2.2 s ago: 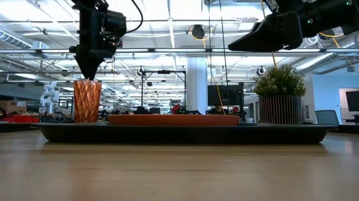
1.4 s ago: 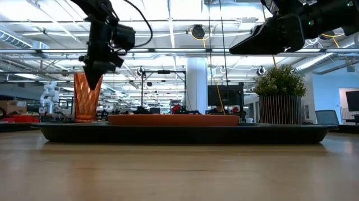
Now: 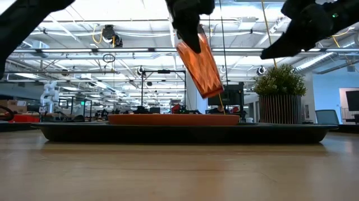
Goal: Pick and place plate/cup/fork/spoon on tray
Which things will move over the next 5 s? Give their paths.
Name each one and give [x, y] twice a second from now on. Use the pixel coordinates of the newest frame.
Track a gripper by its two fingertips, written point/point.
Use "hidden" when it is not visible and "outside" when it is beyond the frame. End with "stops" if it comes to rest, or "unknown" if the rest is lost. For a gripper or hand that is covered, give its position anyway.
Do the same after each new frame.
faceted copper cup: [200, 64] [211, 74] [219, 85] [225, 93] [230, 95] [233, 96] [236, 96] stops
robot's left gripper: [198, 51]/[198, 51] [209, 54]/[210, 54] [219, 70]/[219, 70] [220, 77]/[221, 77] [222, 76]/[223, 75] [230, 71]/[231, 70] [230, 66]/[232, 66] [233, 23]/[235, 22] outside outside outside
robot's right gripper: [264, 51]/[263, 54] [270, 58]/[269, 62] [271, 62]/[270, 66] [271, 65]/[271, 68] [271, 65]/[271, 68] [271, 65]/[270, 68] [271, 65]/[270, 68] [271, 70]/[270, 72] [264, 52]/[261, 54] [264, 42]/[261, 44] [262, 41]/[259, 44]

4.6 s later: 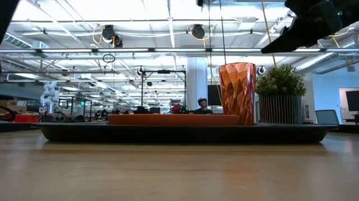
faceted copper cup: [238, 96] [238, 96] [238, 96] [238, 96] [242, 97] [235, 97] [231, 97] [229, 99] stops
robot's right gripper: [266, 46]/[263, 49] [257, 33]/[255, 36] [230, 44]/[230, 45] [232, 59]/[233, 62] [242, 79]/[242, 79] [233, 78]/[233, 78] [230, 79]/[230, 79] [229, 79]/[229, 78] [229, 79]/[229, 77] [229, 79]/[229, 77] [225, 51]/[227, 52]

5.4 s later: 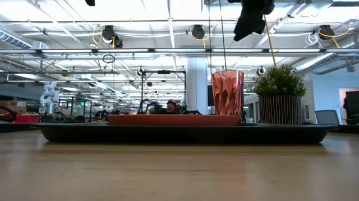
fork with wooden handle: hidden hidden hidden hidden hidden hidden hidden hidden hidden [357, 71] [343, 45]
robot's left gripper: outside outside outside outside [145, 9]/[143, 1] [151, 8]/outside [151, 30]/[151, 23] [151, 29]/[152, 21] [151, 27]/[152, 20] stops
robot's right gripper: [237, 32]/[237, 38] [352, 50]/[345, 66] outside outside outside outside outside outside outside outside outside

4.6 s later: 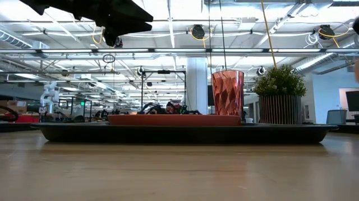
fork with wooden handle: [357, 71] [339, 39] [265, 28] [225, 24] [201, 17] [173, 14] [133, 36] [126, 62] [127, 64] [134, 63] [138, 59]
robot's left gripper: [152, 26]/[153, 18] [152, 26]/[153, 18] [153, 21]/[154, 13] [153, 16]/[153, 8] outside outside [122, 3]/outside [121, 11]/[121, 6] [120, 30]/[121, 29] [120, 49]/[121, 51] [120, 51]/[121, 54]
robot's right gripper: outside outside [271, 16]/[271, 16] [238, 17]/[238, 17] [209, 15]/[209, 15] [177, 10]/[177, 10] [154, 38]/[154, 38] [147, 59]/[147, 59] [146, 64]/[146, 64] [150, 59]/[150, 59] [151, 58]/[151, 58]

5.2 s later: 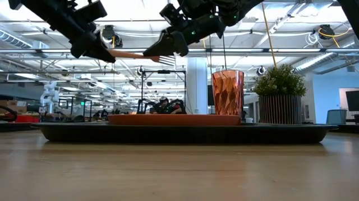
fork with wooden handle: [138, 56] [137, 54] [136, 52] [138, 47] [141, 40] [144, 34] [128, 52] [114, 55] [105, 70] [95, 104] hidden
robot's left gripper: [116, 58]/[116, 61] [117, 59]/[117, 61] [118, 61]/[118, 61] [123, 53]/[123, 53] [128, 54]/[129, 53] [135, 44]/[135, 42] [128, 62]/[129, 59] [113, 59]/[114, 56] [106, 76]/[107, 74] [109, 79]/[113, 71] [110, 81]/[114, 70]
robot's right gripper: [150, 53]/[150, 53] [148, 50]/[148, 50] [147, 48]/[147, 48] [151, 34]/[151, 34] outside outside [231, 15]/[231, 15] outside outside outside outside

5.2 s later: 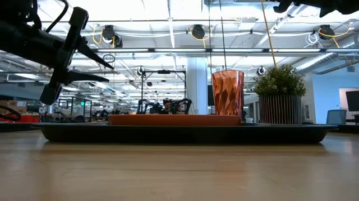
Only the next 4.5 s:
dark metal spoon: hidden hidden hidden hidden hidden hidden hidden hidden [58, 122] [83, 102]
robot's left gripper: [110, 78]/[114, 67] [95, 82]/[97, 76] [96, 58]/[96, 57] [65, 81]/[61, 82] [56, 101]/[39, 105] [70, 110]/[53, 112] [73, 122]/[55, 125] [59, 130]/[48, 132] [54, 130]/[52, 130] [78, 109]/[77, 109]

